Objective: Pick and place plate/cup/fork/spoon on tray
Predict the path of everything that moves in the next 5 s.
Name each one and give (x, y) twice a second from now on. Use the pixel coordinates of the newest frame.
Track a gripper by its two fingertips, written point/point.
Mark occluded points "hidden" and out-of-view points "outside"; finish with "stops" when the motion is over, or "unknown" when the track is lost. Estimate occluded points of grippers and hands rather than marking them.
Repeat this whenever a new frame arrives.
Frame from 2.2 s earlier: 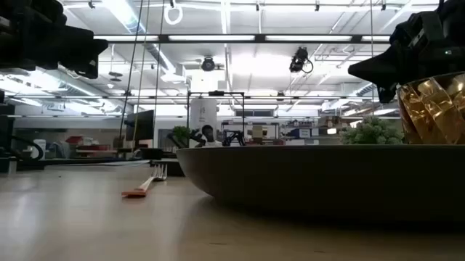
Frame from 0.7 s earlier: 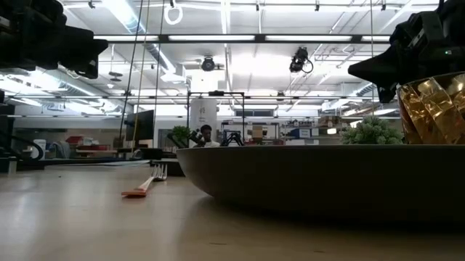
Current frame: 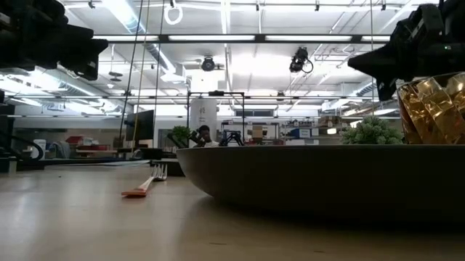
gold foil-wrapped cup: (448, 135) (448, 135) (448, 135) (448, 135) (448, 135) (448, 135) (449, 134) (427, 122) (380, 111) (350, 129) (326, 144)
robot's right gripper: (347, 63)/(346, 65) (345, 32)/(344, 33) (357, 76)/(357, 76) (401, 76)/(395, 80) (407, 74)/(395, 81) (426, 97)/(403, 103) (418, 112)/(409, 114) (425, 104)/(424, 104) (343, 93)/(343, 93) (325, 127)/(325, 127) (329, 134)/(331, 135)

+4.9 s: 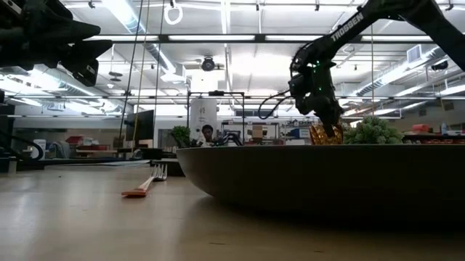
dark round plate: (344, 182) (344, 182) (344, 182) (344, 182) (344, 182) (344, 182) (347, 176) (345, 157) (343, 137) (335, 145) (327, 153)
robot's right gripper: (330, 136)/(331, 136) (322, 114)/(325, 115) (294, 95)/(299, 100) (348, 117)/(359, 124) (390, 148)/(408, 158) (403, 175)/(419, 181) (410, 156)/(411, 156) (409, 109)/(410, 109) (397, 128)/(398, 128) (371, 151)/(372, 151) (374, 159)/(383, 161)

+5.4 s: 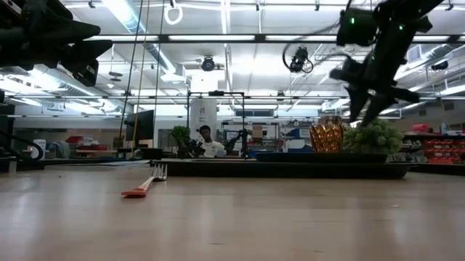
fork with orange handle: (147, 182) (147, 182) (147, 182) (147, 182) (147, 182) (147, 182) (150, 182) (171, 172) (187, 137) (212, 148) (218, 153)
robot's right gripper: (351, 124)/(362, 127) (291, 110)/(302, 117) (219, 97)/(232, 105) (167, 99)/(184, 106) (143, 135)/(164, 140) (138, 164)/(160, 166) (144, 184)/(163, 183) (164, 179)/(166, 179) (180, 121)/(181, 121) (210, 139)/(211, 139) (229, 157)/(230, 157)

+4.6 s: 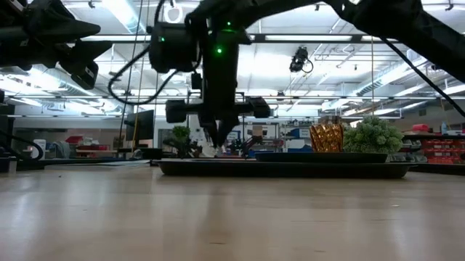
robot's right gripper: (216, 146)/(217, 145) (231, 157)/(232, 157) (236, 158)/(241, 157) (202, 142)/(213, 141) (113, 116)/(128, 119) (8, 35)/(38, 52) outside/(30, 128) (61, 134)/(81, 134) (146, 124)/(154, 119) (213, 71)/(217, 65) (243, 72)/(245, 70)

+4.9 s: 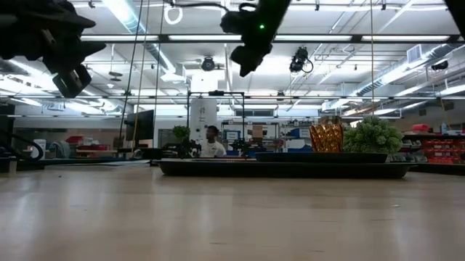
spoon with tan handle: hidden hidden hidden hidden hidden hidden hidden hidden (11, 173) (45, 152) (145, 149)
robot's left gripper: (103, 43)/(93, 23) (115, 79)/(116, 60) (97, 72)/(106, 47) outside outside outside outside outside outside (13, 154)/(29, 152) (163, 146)/(170, 144)
robot's right gripper: (241, 74)/(244, 71) (254, 61)/(255, 60) (265, 60)/(266, 60) (263, 51)/(264, 52) (263, 49)/(263, 49) (262, 46)/(262, 47) stops

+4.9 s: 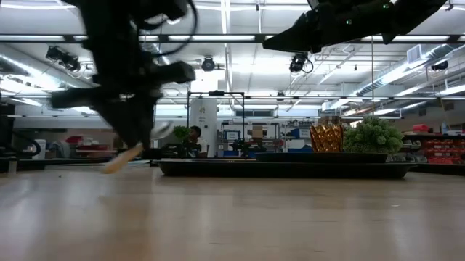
spoon with tan handle: (138, 148) (170, 152) (203, 156) (203, 159) stops
robot's left gripper: (139, 149)/(147, 147) (199, 140)/(204, 138) (195, 160)/(201, 157) (204, 154)/(216, 150) (226, 143)/(233, 140) (225, 115)/(228, 111) (199, 81)/(197, 74) (163, 14)/outside (153, 24)/(142, 11) (115, 49)/(99, 38) (101, 66)/(85, 59)
robot's right gripper: (262, 45)/(261, 45) (262, 46)/(262, 46) (262, 46)/(262, 47) (290, 42)/(290, 43) (316, 42)/(316, 44) (340, 50)/(339, 52) (348, 42)/(347, 45) stops

